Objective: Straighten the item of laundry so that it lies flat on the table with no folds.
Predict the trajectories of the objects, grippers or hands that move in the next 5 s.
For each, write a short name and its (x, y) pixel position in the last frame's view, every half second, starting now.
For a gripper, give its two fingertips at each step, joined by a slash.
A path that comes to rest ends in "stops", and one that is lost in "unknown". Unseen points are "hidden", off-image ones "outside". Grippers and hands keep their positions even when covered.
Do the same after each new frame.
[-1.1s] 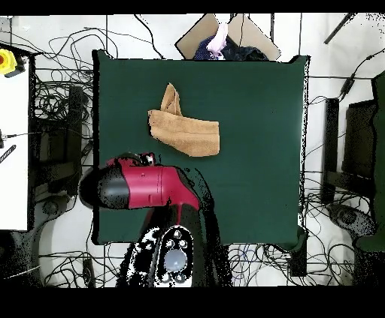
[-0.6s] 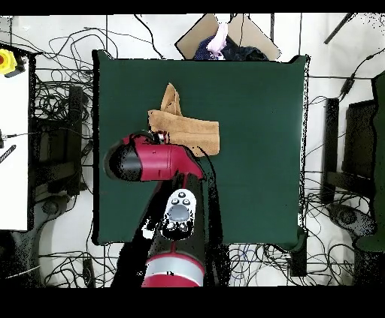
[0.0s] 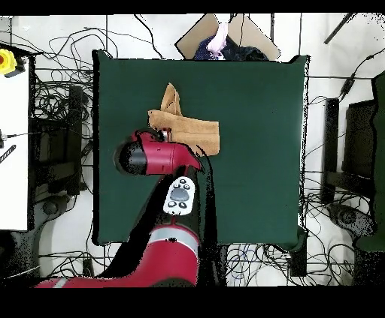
tan towel: (183, 128) (179, 128) (178, 128) (180, 127) (183, 127) (185, 130) (184, 134) (180, 144) (180, 159) (186, 166) (190, 170)
gripper: (155, 130)/(166, 129) (144, 131)/(155, 130) (146, 128)/(156, 128) (154, 123)/(154, 123) (164, 124)/(164, 124) (184, 142)/(184, 142) (175, 143)/(175, 143) (172, 168)/(172, 168) (187, 184)/(187, 184) (200, 191)/(200, 191) (204, 195)/(204, 195)

